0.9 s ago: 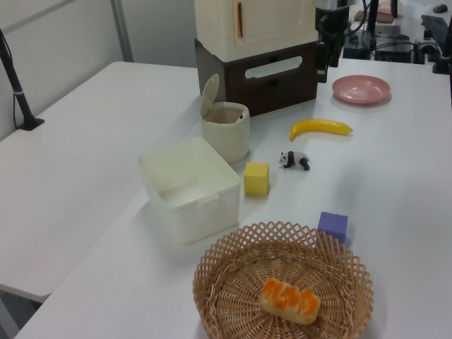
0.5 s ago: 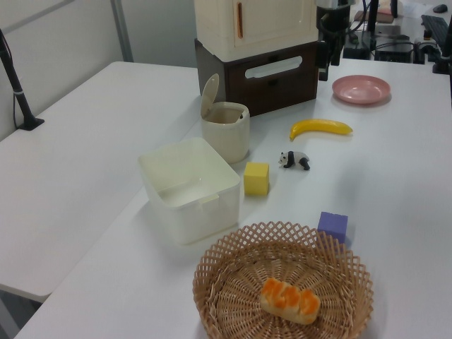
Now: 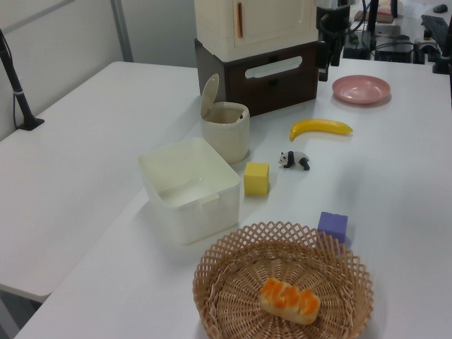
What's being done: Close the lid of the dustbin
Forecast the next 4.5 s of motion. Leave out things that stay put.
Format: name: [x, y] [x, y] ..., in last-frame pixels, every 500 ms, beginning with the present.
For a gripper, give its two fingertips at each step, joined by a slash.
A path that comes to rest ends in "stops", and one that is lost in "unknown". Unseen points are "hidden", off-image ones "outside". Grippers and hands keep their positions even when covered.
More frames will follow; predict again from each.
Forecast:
cream dustbin lid: [210, 95] [210, 95] [210, 95] [210, 95] [210, 95] [210, 96] [215, 100] [222, 109] [227, 115] [227, 115]
gripper: [335, 67]/[323, 81] [329, 72]/[322, 82] [295, 69]/[295, 69] [255, 57]/[255, 57] [216, 50]/[216, 50] [201, 74]/[200, 74] [205, 81]/[205, 81] [221, 105]/[221, 105] [226, 115]/[226, 115] [255, 92]/[252, 94]

